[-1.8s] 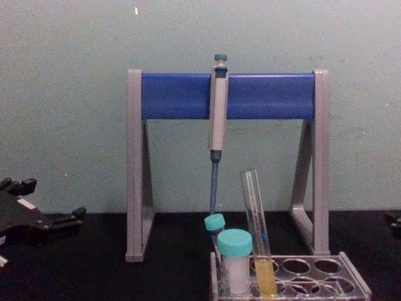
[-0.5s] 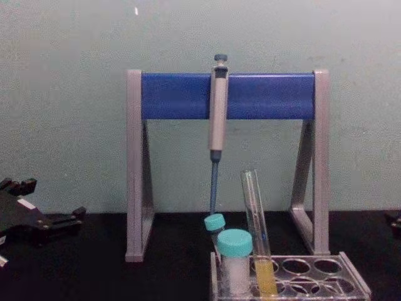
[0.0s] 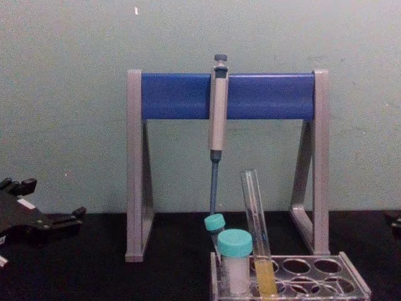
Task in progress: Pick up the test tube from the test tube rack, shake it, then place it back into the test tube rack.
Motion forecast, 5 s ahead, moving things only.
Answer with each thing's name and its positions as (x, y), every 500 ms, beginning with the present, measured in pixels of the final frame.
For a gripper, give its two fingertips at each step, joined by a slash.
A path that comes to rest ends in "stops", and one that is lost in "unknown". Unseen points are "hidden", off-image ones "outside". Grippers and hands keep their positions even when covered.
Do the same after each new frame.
robot's right gripper: (390, 215)/outside (390, 215)/outside (390, 215)/outside (390, 215)/outside (390, 220)/outside (350, 227)/(390, 200) (289, 242)/(320, 211) (258, 225)/(289, 200) (241, 227)/(272, 201) (231, 227)/(262, 201) (228, 227)/(259, 201)

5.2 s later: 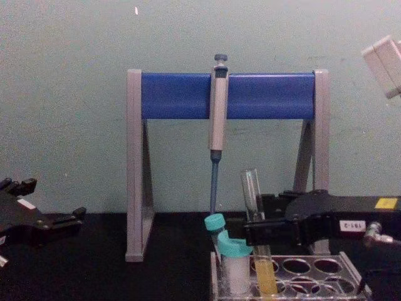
glass test tube with yellow liquid: (261, 245) (261, 245) (261, 243) (262, 240) (266, 229) (273, 211) (277, 184) (281, 157) (281, 157) (282, 157) (286, 156)
robot's right gripper: (229, 227)/(260, 200) (234, 220)/(253, 205) (242, 215)/(250, 209) (243, 215)/(250, 209) (248, 196)/(256, 190) (262, 176)/(270, 171) (269, 125)/(277, 122) (271, 120)/(280, 117) (296, 120)/(305, 116) (292, 128)/(300, 124) (276, 116)/(284, 114)

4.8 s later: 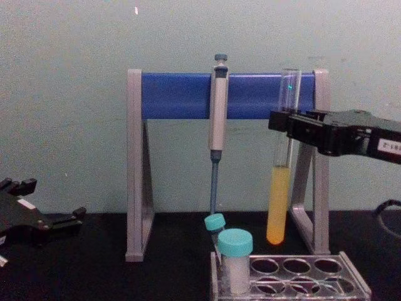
glass test tube with yellow liquid: (283, 157) (291, 154) (289, 160) (284, 159) (289, 150) (300, 151) (320, 165) (301, 161) (287, 147) (292, 143) (294, 143)
robot's right gripper: (273, 116)/(282, 113) (283, 116)/(292, 113) (305, 129)/(314, 125) (272, 116)/(281, 113) (283, 110)/(292, 107) (288, 110)/(297, 107) (317, 118)/(326, 115) (284, 125)/(292, 121) (276, 106)/(285, 103) (281, 103)/(290, 100) (284, 101)/(293, 98)

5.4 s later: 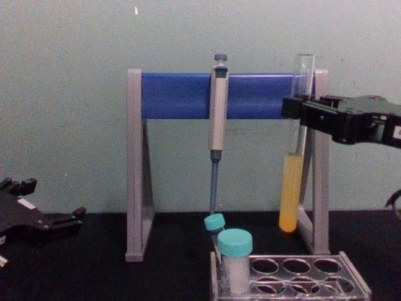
glass test tube with yellow liquid: (296, 144) (289, 168) (281, 192) (279, 207) (276, 221) (273, 236) (272, 245) (273, 247) (265, 246) (261, 245) (261, 245)
robot's right gripper: (286, 104)/(294, 101) (275, 135)/(283, 130) (270, 153)/(278, 148) (267, 166)/(275, 161) (264, 184)/(272, 179) (261, 199)/(269, 193) (259, 214)/(268, 208) (261, 216)/(269, 210) (256, 218)/(271, 207) (248, 224)/(278, 202) (246, 225)/(280, 201)

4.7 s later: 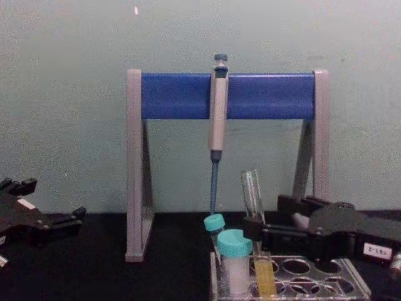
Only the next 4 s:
robot's right gripper: (246, 225)/(280, 201) (246, 212)/(280, 189) (297, 120)/(338, 103) (366, 144)/outside (374, 214)/outside (367, 253)/outside (365, 258)/outside stops

